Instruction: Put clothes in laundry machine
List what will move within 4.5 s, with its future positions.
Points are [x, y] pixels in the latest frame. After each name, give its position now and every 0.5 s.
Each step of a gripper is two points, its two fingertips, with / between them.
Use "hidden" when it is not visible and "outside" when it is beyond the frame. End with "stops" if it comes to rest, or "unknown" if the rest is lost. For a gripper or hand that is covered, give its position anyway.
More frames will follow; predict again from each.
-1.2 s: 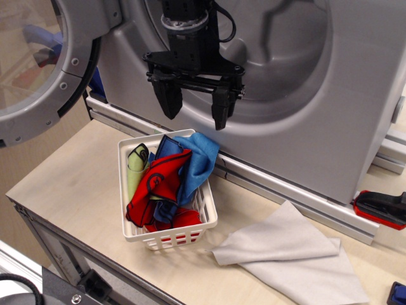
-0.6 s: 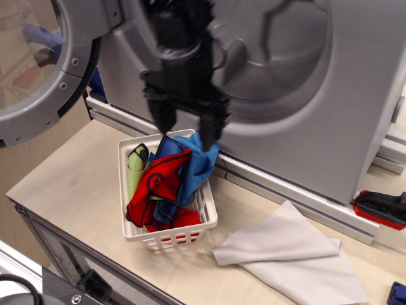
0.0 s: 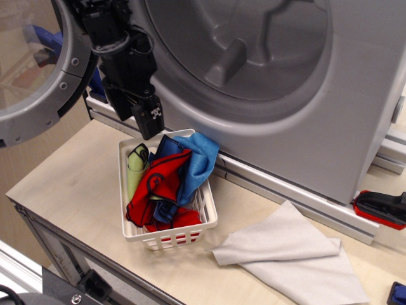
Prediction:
red cloth with black trim: [158, 186] [158, 187] [160, 191] [161, 196] [163, 194] [166, 140] [166, 69] [211, 50] [248, 40] [265, 50]
light green cloth: [138, 173] [138, 174] [140, 185] [145, 190] [149, 187] [149, 144] [150, 86] [196, 61] [234, 46] [252, 51]
dark blue cloth: [167, 177] [167, 178] [169, 183] [171, 189] [174, 189] [177, 146] [191, 74] [230, 49] [260, 37] [275, 48]
light blue cloth: [192, 165] [192, 165] [191, 167] [189, 168] [187, 167] [183, 162] [181, 165] [181, 172] [181, 177] [181, 177]
black robot gripper: [124, 120]/[148, 139] [128, 156]/[151, 176] [133, 184]/[155, 206] [141, 194]/[163, 217] [153, 197]/[168, 212] [160, 155]/[169, 161] [165, 86]/[174, 91] [208, 59]/[218, 61] [242, 43]/[252, 42] [257, 49]/[268, 47]

